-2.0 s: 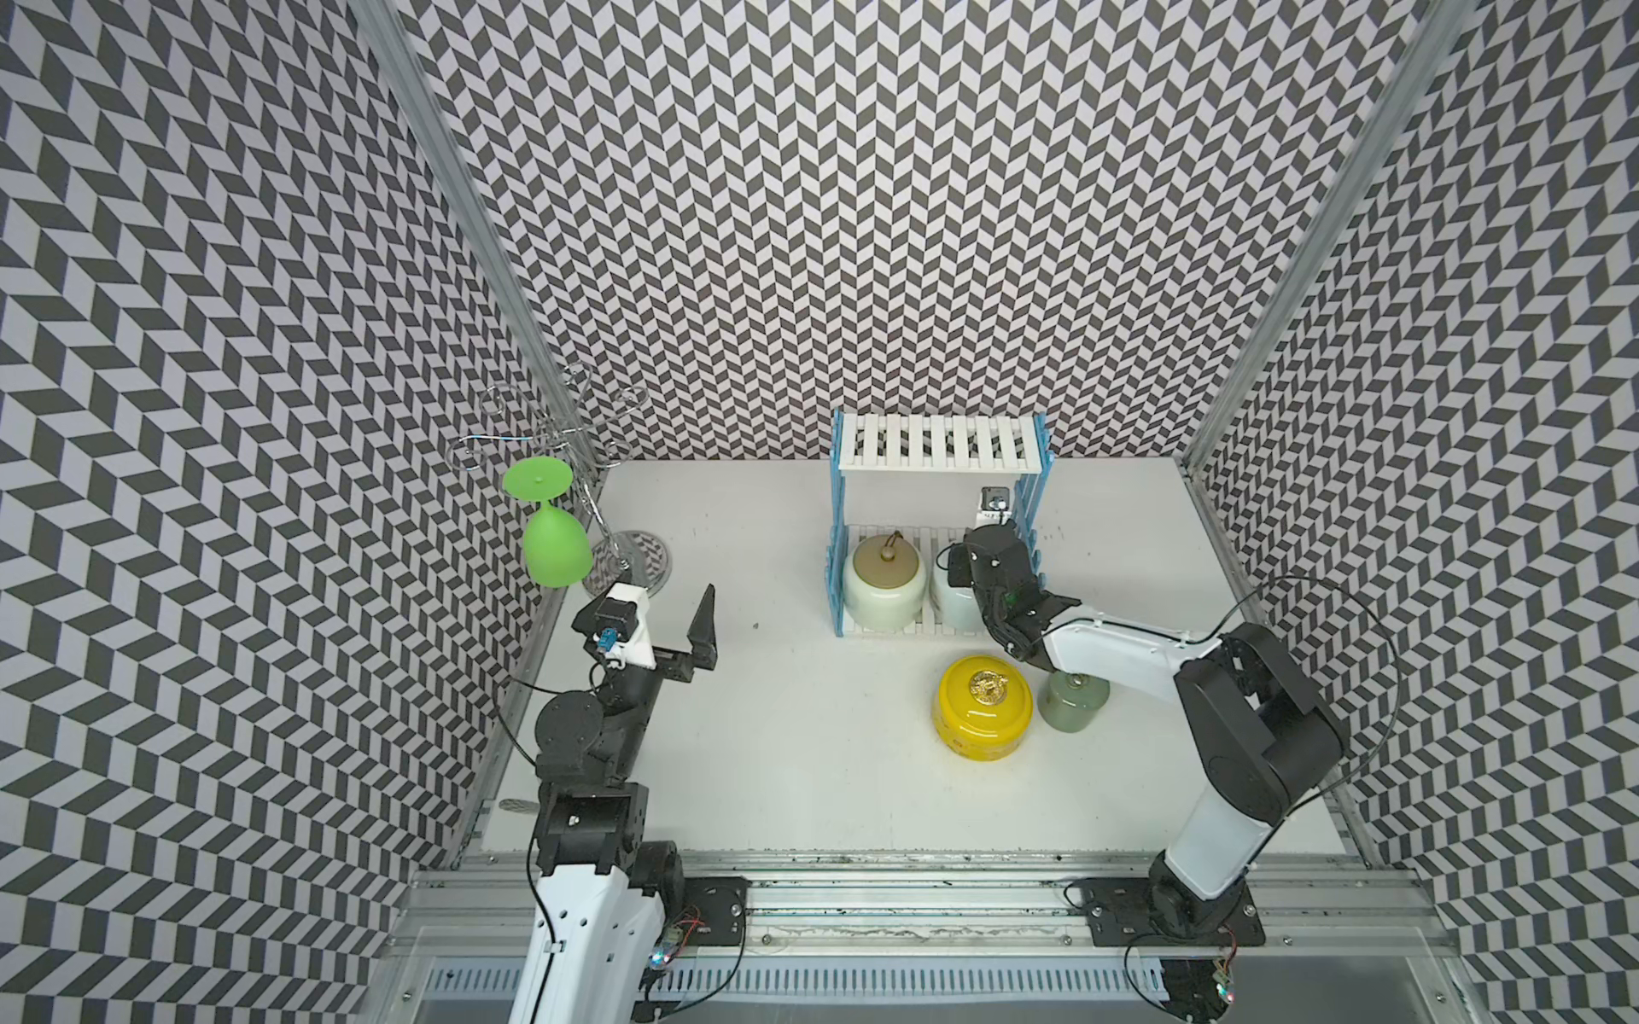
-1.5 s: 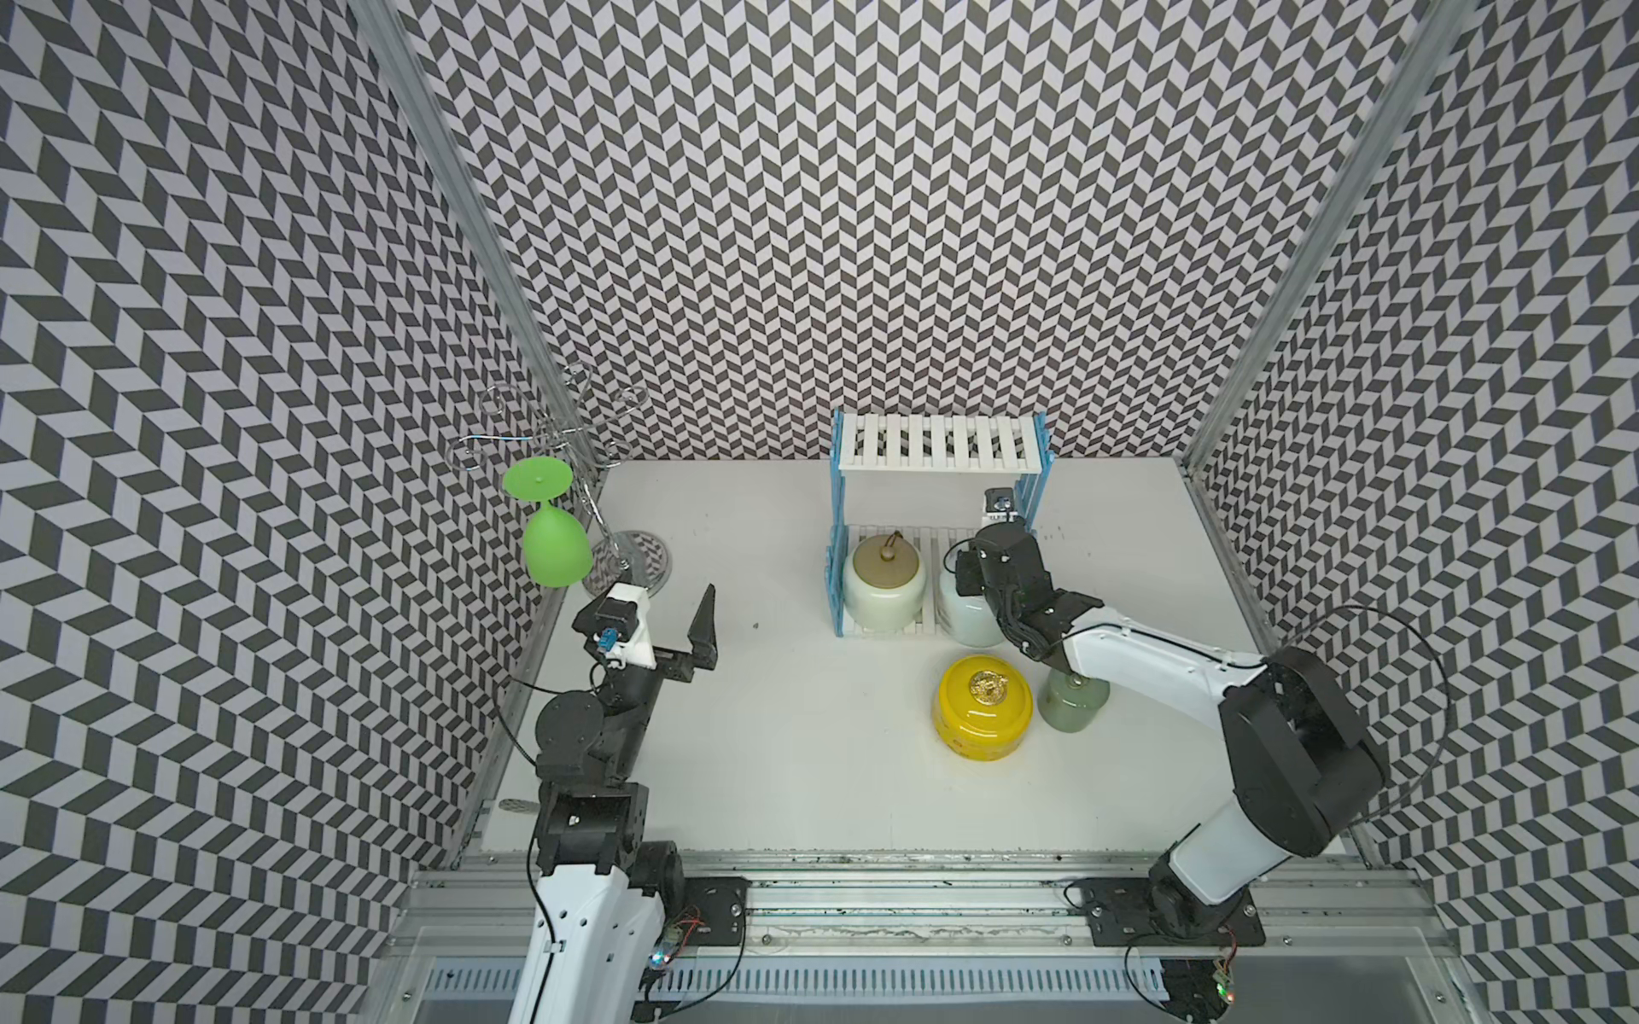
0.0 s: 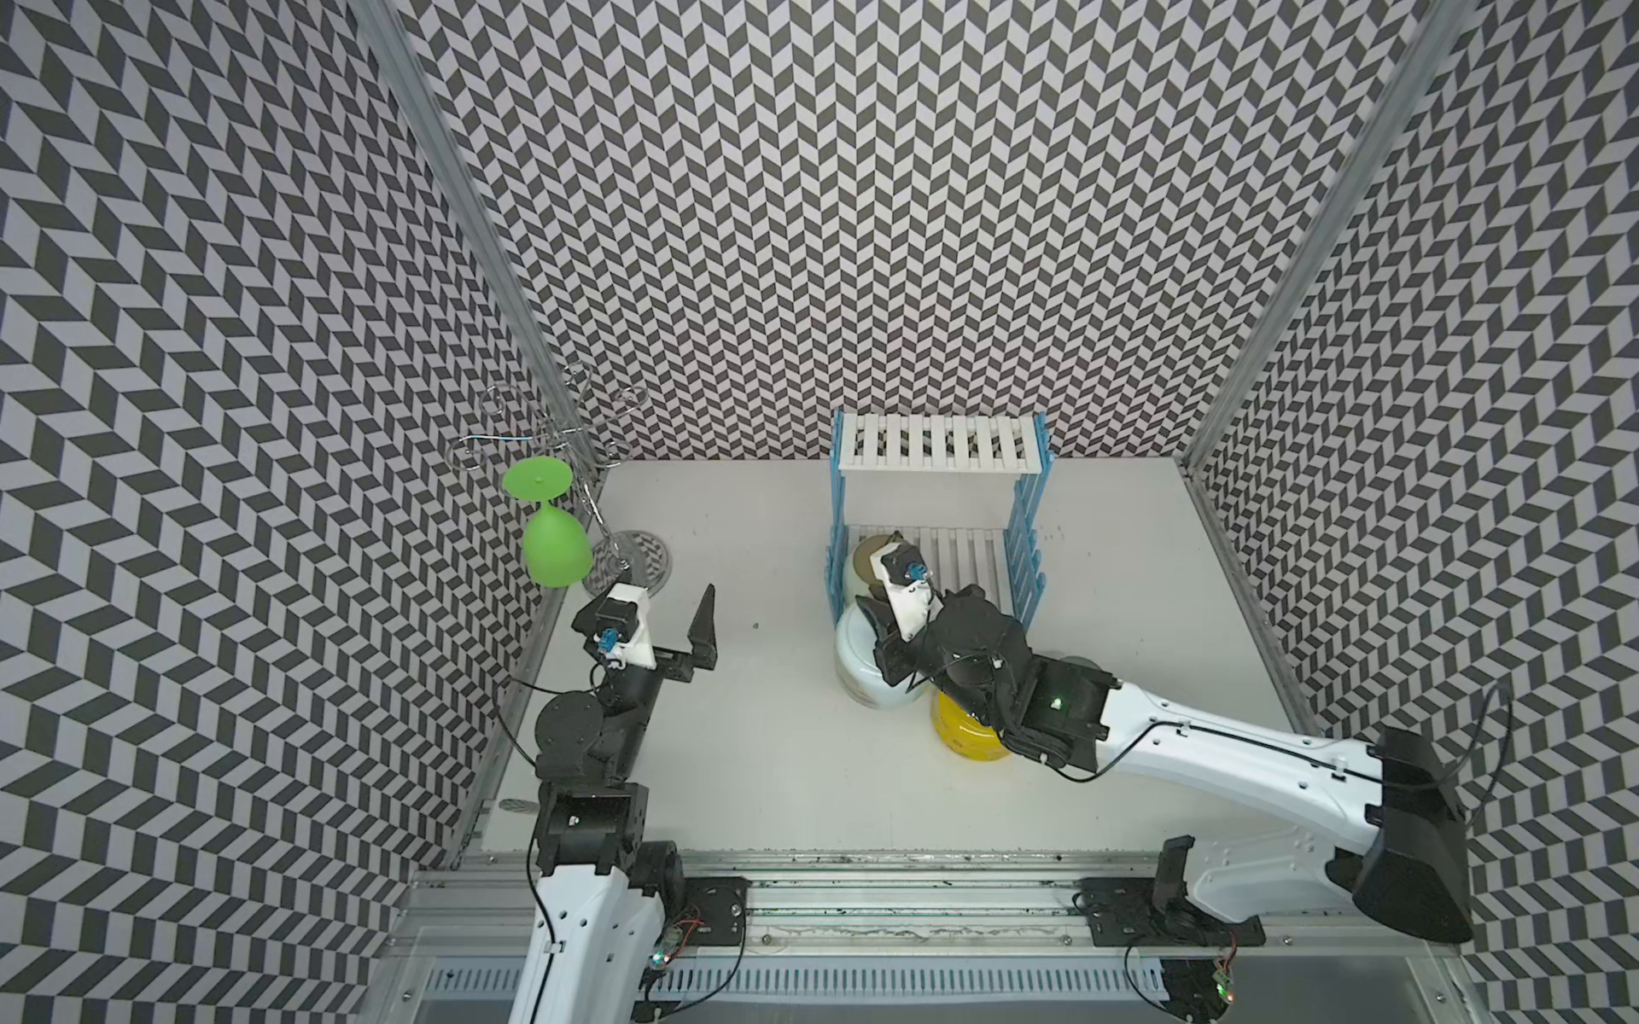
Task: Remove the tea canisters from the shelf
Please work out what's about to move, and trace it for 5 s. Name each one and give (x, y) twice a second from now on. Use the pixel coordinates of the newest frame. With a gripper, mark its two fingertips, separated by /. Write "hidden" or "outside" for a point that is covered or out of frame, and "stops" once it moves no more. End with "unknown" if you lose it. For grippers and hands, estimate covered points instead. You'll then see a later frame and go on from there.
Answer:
pale blue tea canister: (881, 655) (871, 687) (866, 701) stops
robot's left gripper: (629, 572)/(708, 586) (628, 572)/(708, 586) (627, 572)/(708, 586) (627, 572)/(707, 586) (628, 571)/(708, 586) (628, 571)/(708, 586) (629, 571)/(709, 586) (639, 571)/(717, 590) (691, 529)/(760, 565) (782, 499)/(834, 550) (854, 513)/(897, 564)
robot's right gripper: (859, 596)/(870, 589) (840, 637)/(850, 630) (832, 654)/(841, 647) (832, 657)/(841, 650) (832, 660)/(842, 651) (821, 664)/(848, 643) (817, 649)/(864, 615) (851, 614)/(914, 580) (945, 566)/(1014, 543) (1008, 581)/(1081, 566) (1032, 588)/(1107, 578)

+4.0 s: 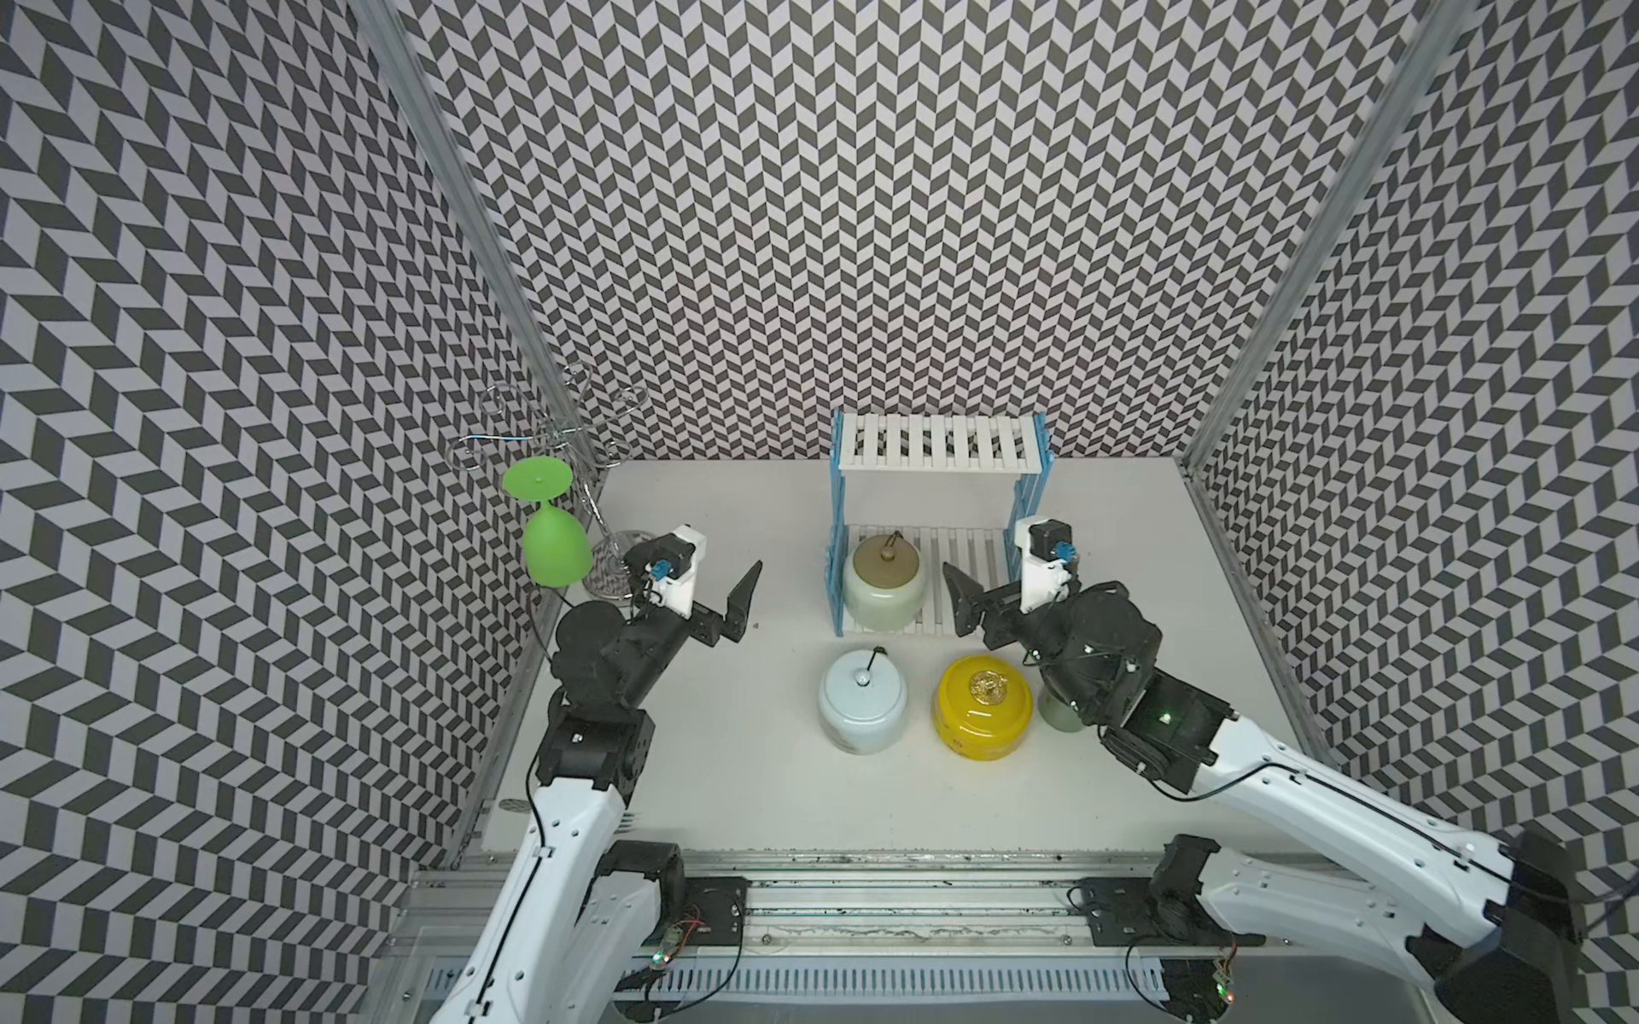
cream canister with tan lid: (884, 584) (884, 584) (884, 584) (884, 584) (884, 584) (884, 584) (885, 582) (890, 573) (879, 564) (842, 555) (782, 599)
robot's left gripper: (691, 529)/(760, 565) (782, 499)/(834, 550) (854, 513)/(897, 564) (870, 523)/(911, 564) (877, 531)/(909, 555) (883, 542)/(904, 558) (892, 545)/(900, 551) (896, 540)/(904, 547) (902, 504)/(911, 512) (853, 504)/(861, 513) (777, 547)/(786, 557)
robot's right gripper: (945, 566)/(1014, 543) (1008, 581)/(1081, 566) (1032, 588)/(1107, 578) (1061, 587)/(1139, 580) (1076, 582)/(1155, 578) stops

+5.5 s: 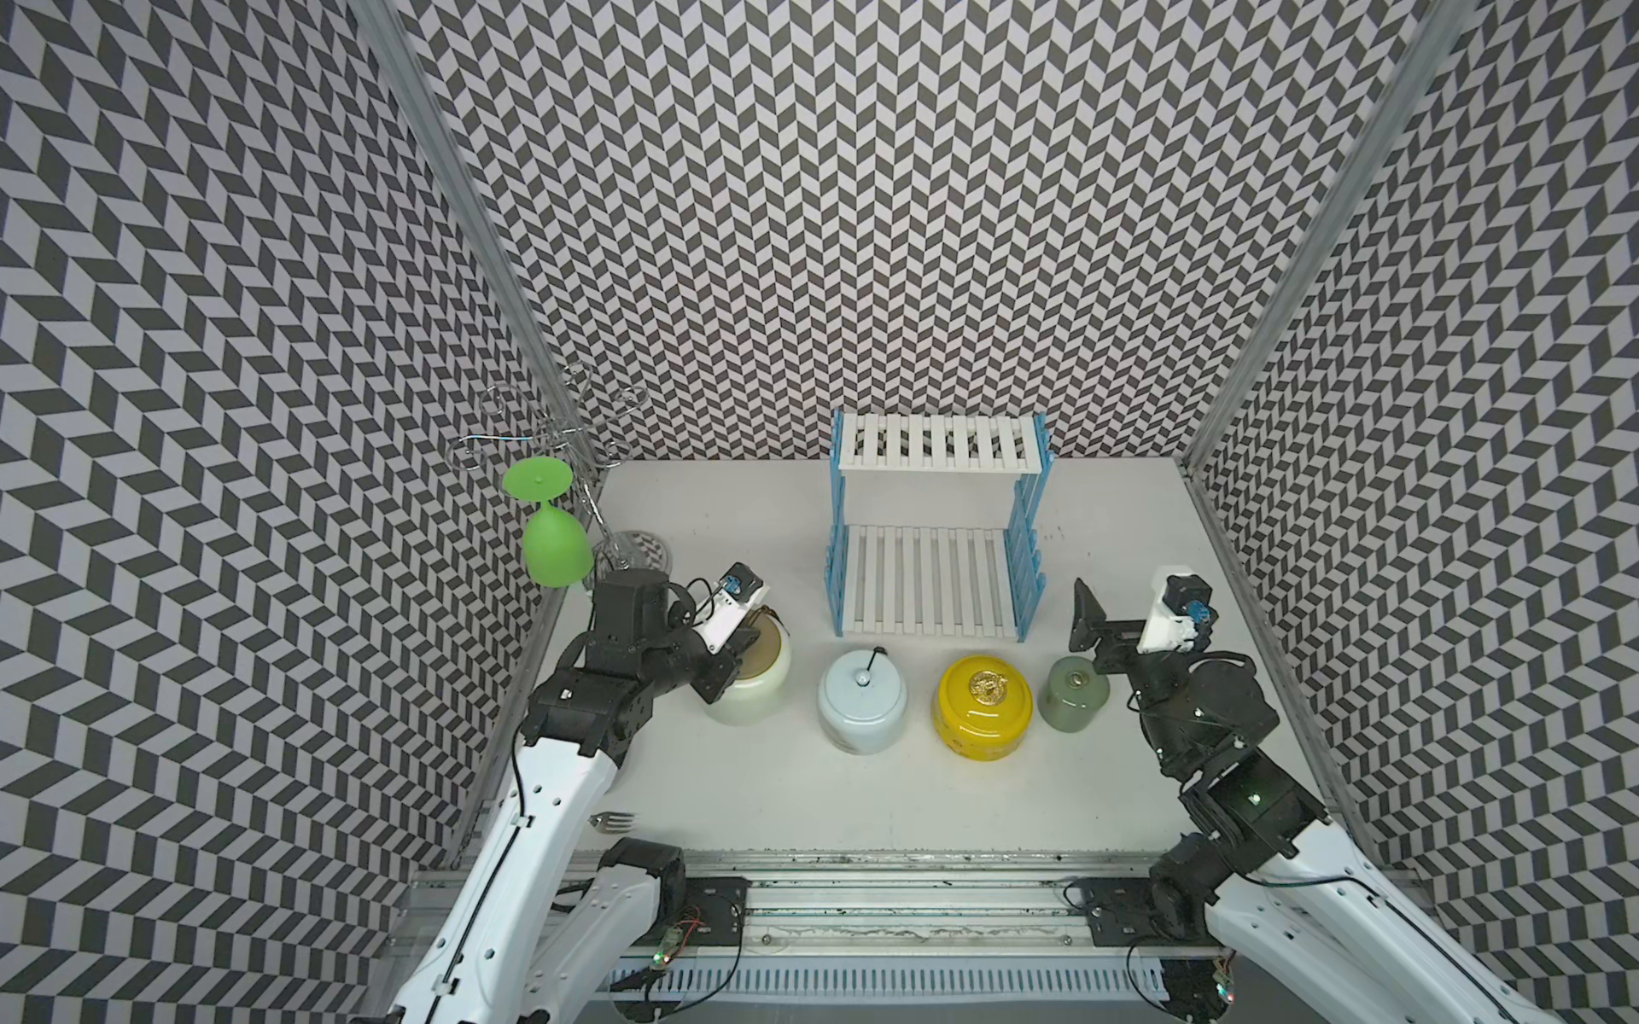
cream canister with tan lid: (745, 668) (743, 704) stops
robot's left gripper: (746, 623)/(755, 632) (740, 662)/(749, 669) (740, 661)/(749, 668) (719, 615)/(768, 651) (709, 562)/(770, 593) (706, 550)/(766, 567) (695, 559)/(754, 572) (675, 584)/(736, 590) stops

